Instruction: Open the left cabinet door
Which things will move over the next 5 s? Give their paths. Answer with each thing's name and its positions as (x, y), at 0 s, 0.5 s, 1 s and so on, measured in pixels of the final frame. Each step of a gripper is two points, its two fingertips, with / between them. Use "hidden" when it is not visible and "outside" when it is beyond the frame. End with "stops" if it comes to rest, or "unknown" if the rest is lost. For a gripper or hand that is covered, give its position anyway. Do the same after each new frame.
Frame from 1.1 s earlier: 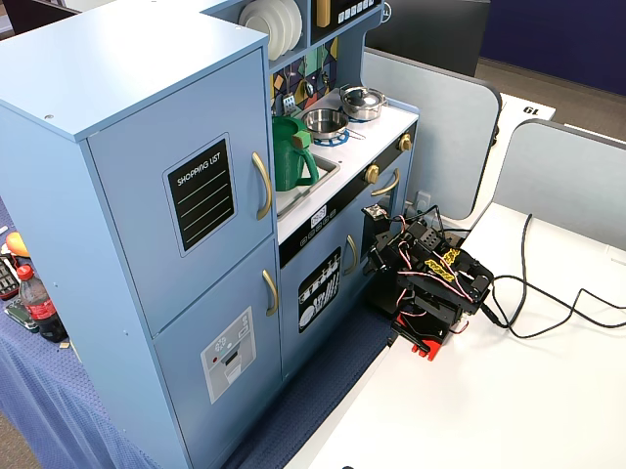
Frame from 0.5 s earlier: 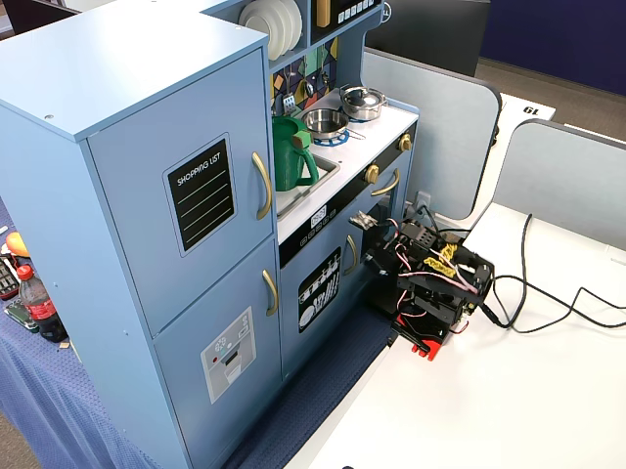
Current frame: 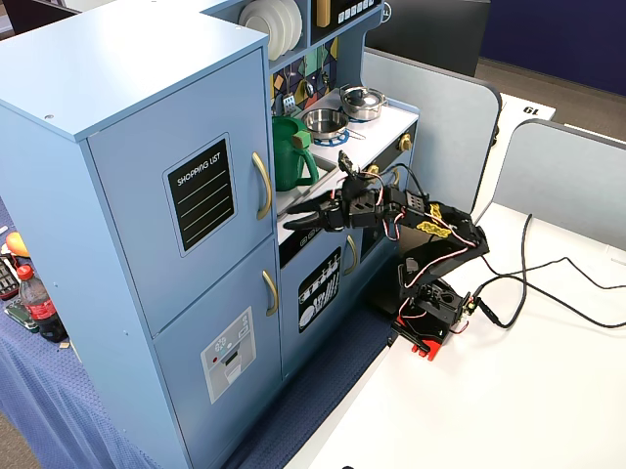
blue cabinet door with shopping list: (192, 185) (198, 188) (204, 191) (206, 191) (207, 192) (221, 203) (233, 231) stops
black robot gripper: (287, 211)/(284, 226) (276, 209)/(276, 227) (265, 207)/(269, 228) (274, 197)/(276, 211) (283, 188)/(284, 194) (287, 214)/(289, 222) (323, 266)/(328, 273) (351, 277)/(356, 281) (368, 284)/(374, 287) stops

